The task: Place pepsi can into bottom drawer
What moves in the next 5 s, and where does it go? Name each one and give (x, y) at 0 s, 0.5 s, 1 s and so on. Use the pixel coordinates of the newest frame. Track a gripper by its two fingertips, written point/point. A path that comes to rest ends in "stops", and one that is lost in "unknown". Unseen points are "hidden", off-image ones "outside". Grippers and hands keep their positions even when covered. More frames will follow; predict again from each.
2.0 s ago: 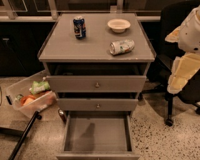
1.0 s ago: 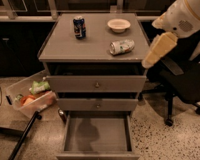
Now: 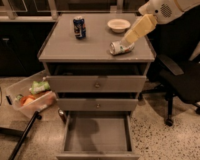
robot gripper with yellow fingers: (124, 44)/(139, 11) (108, 47)/(127, 19) (89, 50)/(107, 28) (82, 43)/(103, 25) (79, 41)/(101, 24) (81, 39)/(100, 23) (81, 33)/(100, 21) (77, 31)/(96, 19) (72, 28)/(90, 17) (67, 28)/(85, 17) (63, 30)/(81, 18)

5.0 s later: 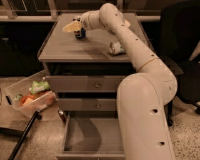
blue pepsi can: (80, 28) (78, 28) (75, 28) (74, 27) (78, 24) (82, 21) (84, 22) (89, 30) (92, 32) (85, 41) (83, 55)
robot gripper with yellow fingers: (63, 30)/(81, 18) (62, 29)/(77, 18) (63, 27)/(73, 19) (64, 25)/(71, 19) (68, 21)/(74, 16) (72, 17)/(78, 12) (74, 17)/(80, 12) (80, 26)/(84, 19) (82, 28)/(87, 21) (77, 38)/(81, 30) (74, 53)/(79, 44)

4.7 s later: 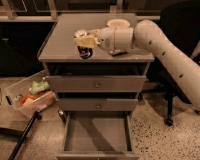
blue pepsi can: (83, 44) (82, 61) (81, 78) (81, 92) (85, 99) (88, 107) (92, 116) (94, 123) (94, 123) (98, 126) (100, 129)
robot gripper with yellow fingers: (75, 41)/(80, 33) (73, 59)/(78, 50) (72, 78)/(77, 67) (72, 92)/(77, 81) (76, 101)/(82, 89) (81, 109)/(86, 97) (85, 119)/(90, 107) (88, 126)/(93, 115) (88, 126)/(93, 115) (92, 130)/(97, 119) (95, 133)/(99, 123)

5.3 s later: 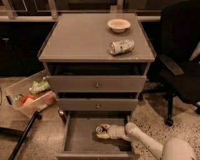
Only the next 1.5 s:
blue pepsi can: (102, 131) (99, 133) (95, 134) (93, 136)
robot gripper with yellow fingers: (97, 135)/(101, 125) (97, 138)/(103, 124) (98, 141)/(105, 123) (98, 143)/(107, 122)

